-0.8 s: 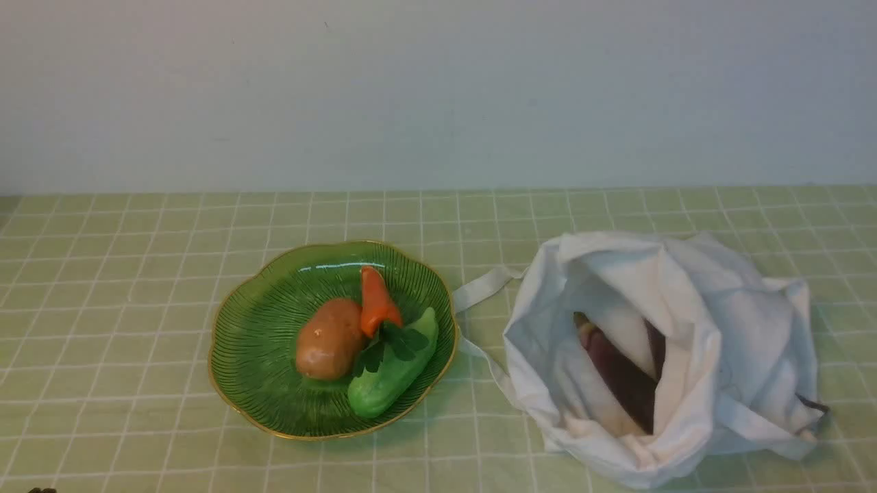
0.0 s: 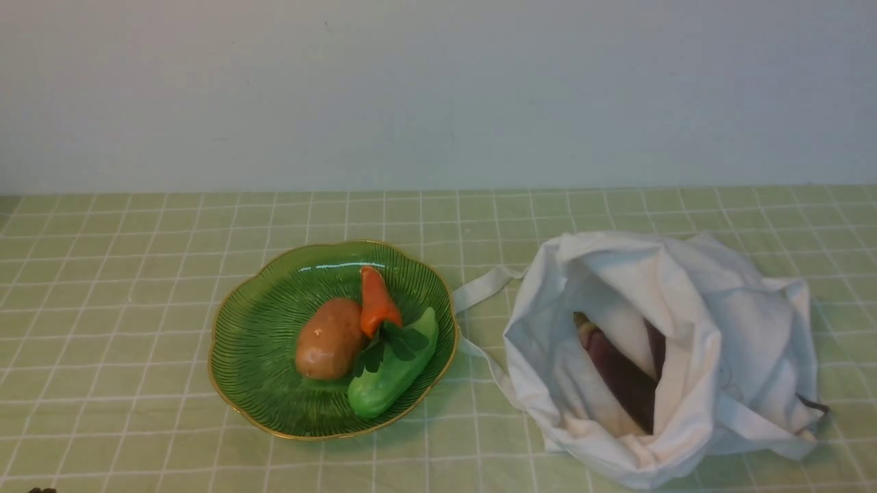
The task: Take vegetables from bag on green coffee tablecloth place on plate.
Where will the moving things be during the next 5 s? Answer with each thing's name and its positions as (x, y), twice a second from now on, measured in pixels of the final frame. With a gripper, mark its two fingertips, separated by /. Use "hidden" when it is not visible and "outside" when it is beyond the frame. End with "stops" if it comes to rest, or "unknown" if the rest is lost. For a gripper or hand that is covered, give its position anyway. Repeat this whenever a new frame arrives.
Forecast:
purple eggplant: (625, 378) (625, 378) (625, 378) (625, 378) (625, 377) (625, 374) (625, 372) (606, 342) (505, 272) (314, 272) (277, 337)
white cloth bag: (658, 355) (658, 355) (658, 355) (658, 355) (658, 355) (658, 359) (658, 362) (647, 372) (630, 383) stops
robot's right gripper: outside outside outside (798, 263)/(798, 263) (627, 284)/(629, 283) (612, 356)/(638, 338) (610, 384)/(646, 357) (586, 335)/(621, 316) (488, 275)/(526, 264) (263, 255)/(302, 246) (240, 302)/(294, 295)

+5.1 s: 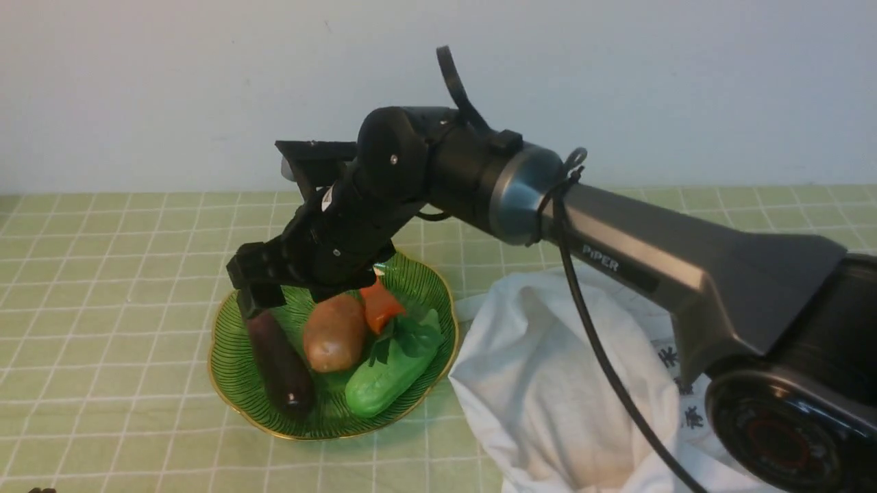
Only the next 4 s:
robot's right gripper: (245, 305)/(306, 294) (470, 12)/(473, 11) outside outside outside outside outside outside outside

